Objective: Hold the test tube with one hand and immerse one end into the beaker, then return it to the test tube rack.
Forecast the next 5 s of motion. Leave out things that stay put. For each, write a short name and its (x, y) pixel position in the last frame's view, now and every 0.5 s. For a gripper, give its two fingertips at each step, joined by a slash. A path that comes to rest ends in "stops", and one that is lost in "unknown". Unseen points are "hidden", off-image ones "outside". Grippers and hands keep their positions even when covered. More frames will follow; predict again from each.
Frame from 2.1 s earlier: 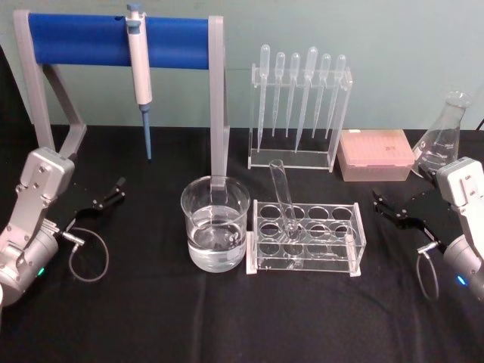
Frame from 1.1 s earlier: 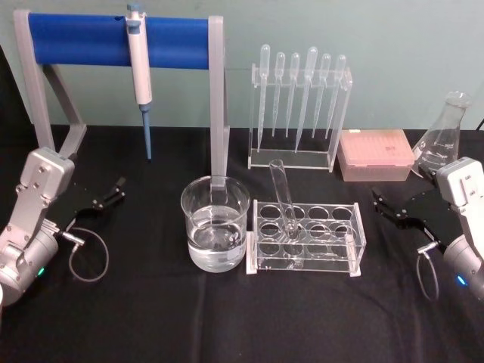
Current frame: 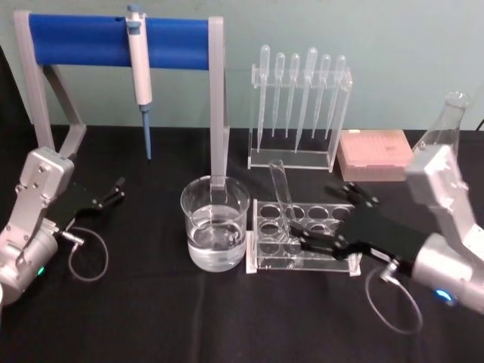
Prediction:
clear glass test tube: (287, 214) (287, 214) (287, 214) (294, 197) (307, 169) (313, 155) stops
robot's right gripper: (298, 231)/(331, 193) (261, 214)/(293, 176) (261, 204)/(285, 179) (272, 193)/(280, 184) (291, 153)/(301, 146) (301, 134)/(310, 128) stops

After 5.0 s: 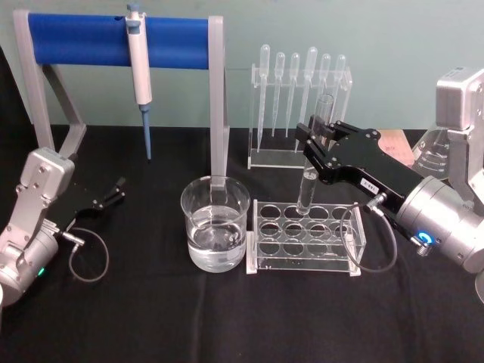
clear glass test tube: (314, 154) (314, 154) (314, 154) (314, 154) (307, 155) (272, 162) (237, 169) (210, 176) (211, 186) (213, 196) (214, 204)
robot's right gripper: (300, 134)/(310, 128) (300, 134)/(310, 128) (300, 134)/(310, 128) (300, 134)/(310, 128) (300, 134)/(310, 128) (277, 118)/(287, 111) (203, 113)/(213, 106) (194, 165)/(203, 157) (195, 190)/(204, 182) stops

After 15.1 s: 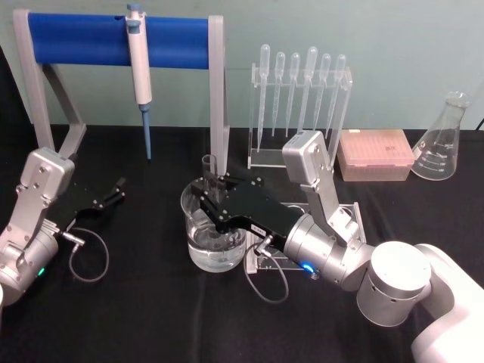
clear glass test tube: (214, 204) (214, 204) (214, 204) (215, 197) (223, 171) (252, 177) (282, 182) (296, 196) (289, 215) stops
robot's right gripper: (196, 190)/(204, 182) (196, 190)/(204, 182) (196, 190)/(204, 182) (196, 190)/(204, 182) (203, 126)/(213, 118) (275, 110)/(286, 102) (291, 158)/(301, 151) (279, 180)/(288, 173) (268, 200)/(280, 188) (275, 226)/(305, 198) (381, 194)/(435, 174)

